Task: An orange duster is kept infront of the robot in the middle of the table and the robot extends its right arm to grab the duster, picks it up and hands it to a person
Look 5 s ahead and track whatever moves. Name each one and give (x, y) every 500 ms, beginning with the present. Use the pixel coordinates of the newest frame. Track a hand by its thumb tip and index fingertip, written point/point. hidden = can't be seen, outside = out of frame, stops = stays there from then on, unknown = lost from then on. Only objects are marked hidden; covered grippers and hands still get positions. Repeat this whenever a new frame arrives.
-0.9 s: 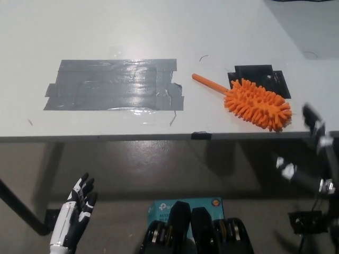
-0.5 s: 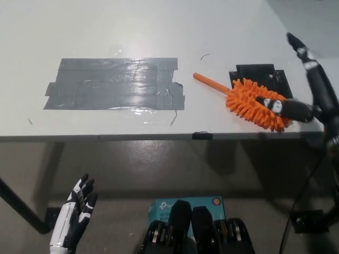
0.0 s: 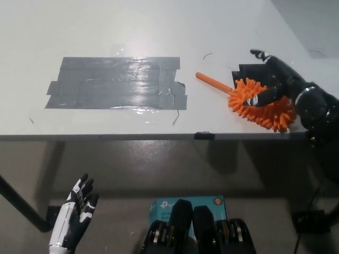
orange duster: (251, 102) (251, 102) (253, 96) (257, 88) (267, 79) (268, 77) (242, 81) (216, 81) (205, 75) hidden hidden
left robot hand: (96, 195)/(86, 174) (100, 192)/(87, 170) (101, 190)/(88, 168) (102, 188)/(88, 165) (102, 186)/(88, 163) (103, 186)/(89, 163) (103, 187)/(90, 164) (103, 180)/(90, 157) (104, 174)/(91, 150) (103, 171)/(91, 147) (103, 172)/(93, 147)
right robot hand: (243, 104)/(251, 51) (241, 119)/(258, 75) (244, 111)/(262, 75) (253, 102)/(269, 72) (264, 90)/(278, 69) (260, 80)/(275, 70) (235, 79)/(248, 74) (211, 79)/(219, 76) (200, 72)/(201, 69) (220, 70)/(202, 53) (258, 85)/(239, 62)
human hand: outside outside outside outside outside outside outside (209, 51)/(202, 58) (207, 47)/(197, 51) outside outside

